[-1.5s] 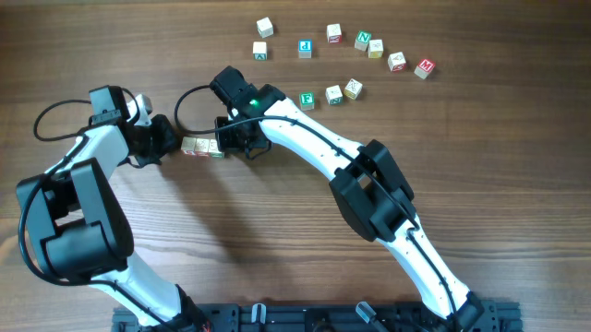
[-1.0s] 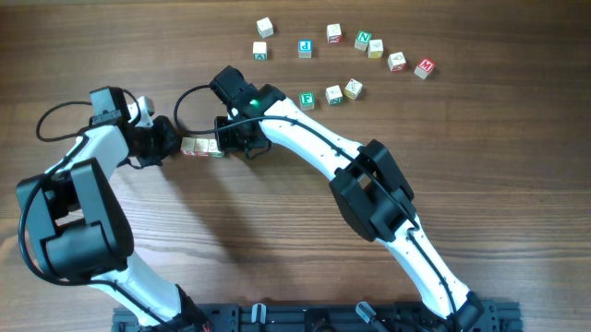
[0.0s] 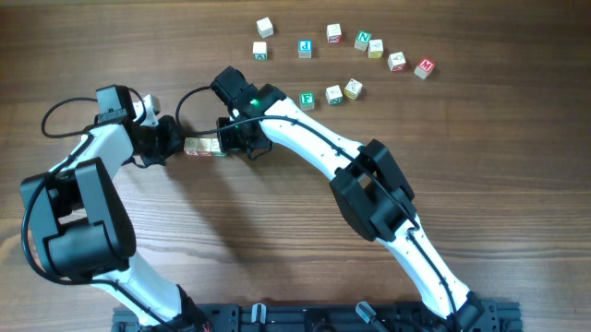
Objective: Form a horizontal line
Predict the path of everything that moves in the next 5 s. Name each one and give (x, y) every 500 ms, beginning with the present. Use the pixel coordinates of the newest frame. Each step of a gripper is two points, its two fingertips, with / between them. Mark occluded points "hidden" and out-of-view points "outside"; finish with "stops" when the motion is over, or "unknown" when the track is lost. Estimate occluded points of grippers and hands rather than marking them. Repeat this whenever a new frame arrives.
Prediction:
robot's left gripper: (186, 141)/(186, 141) (185, 141)/(185, 141) (144, 146)/(144, 146) (134, 139)/(134, 139) (149, 171)/(199, 170) (153, 179)/(202, 177) stops
robot's right gripper: (229, 148)/(230, 148) (236, 146)/(236, 146) (260, 143)/(261, 143) (327, 74)/(327, 74) (435, 87)/(511, 98) (443, 83)/(520, 97) (460, 49)/(536, 48) (455, 149)/(516, 133) (421, 166)/(469, 160) (417, 170)/(460, 167) (417, 170)/(460, 167)

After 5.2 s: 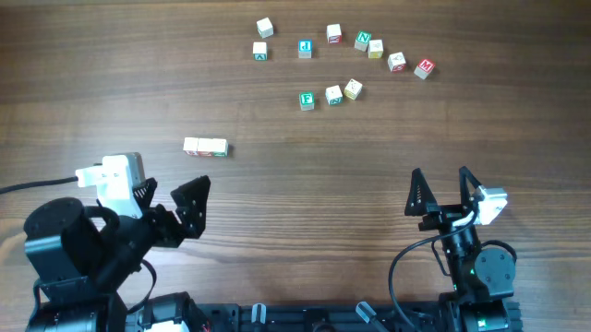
robot's left gripper: (157, 180)/(206, 179) (145, 173)/(202, 181) (142, 169)/(194, 167) (150, 178)/(198, 173) stops

